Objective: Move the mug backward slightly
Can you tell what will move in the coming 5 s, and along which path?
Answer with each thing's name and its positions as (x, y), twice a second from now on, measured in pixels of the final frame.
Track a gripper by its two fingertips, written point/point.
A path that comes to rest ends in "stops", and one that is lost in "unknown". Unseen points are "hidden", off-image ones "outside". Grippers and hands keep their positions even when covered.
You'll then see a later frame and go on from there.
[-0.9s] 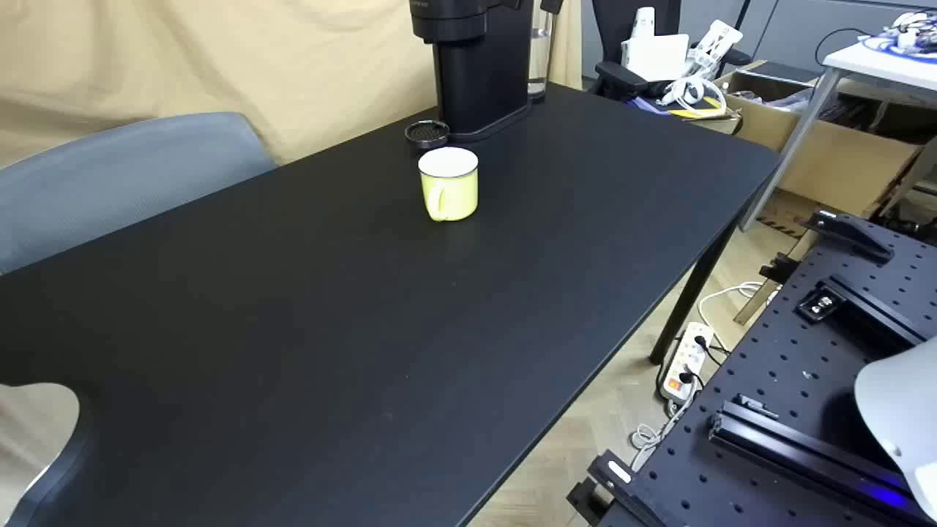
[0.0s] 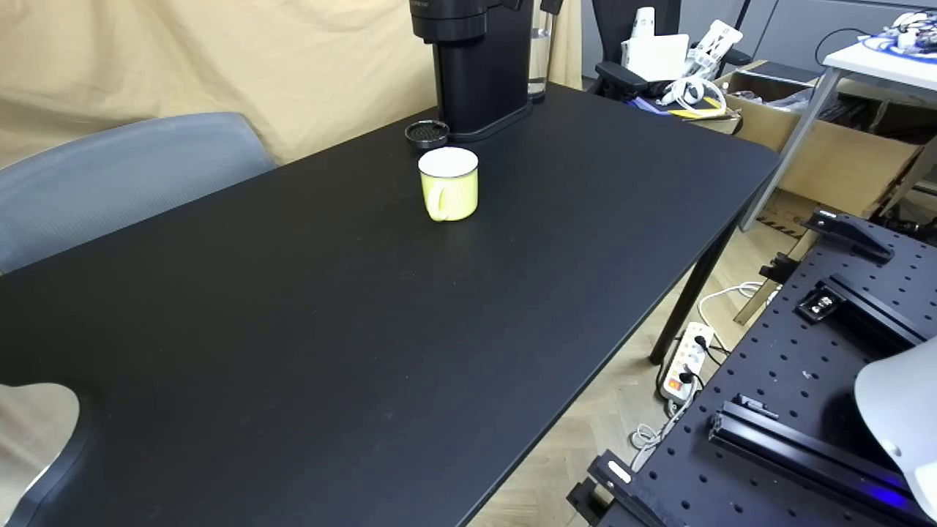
yellow mug: (449, 184) (449, 184) (449, 184) (449, 184) (449, 184) (450, 184) (450, 183) (451, 181) (465, 189) (506, 216) (531, 234)
black robot gripper: (511, 21)/(550, 12) (500, 62)/(539, 48) (482, 135)/(521, 114) (457, 150)/(497, 129) (444, 162)/(474, 144) (448, 168)/(457, 159) (456, 164)/(464, 157) (464, 160)/(470, 154) (482, 167)/(488, 161) (524, 194)/(530, 188) (550, 212)/(556, 206)

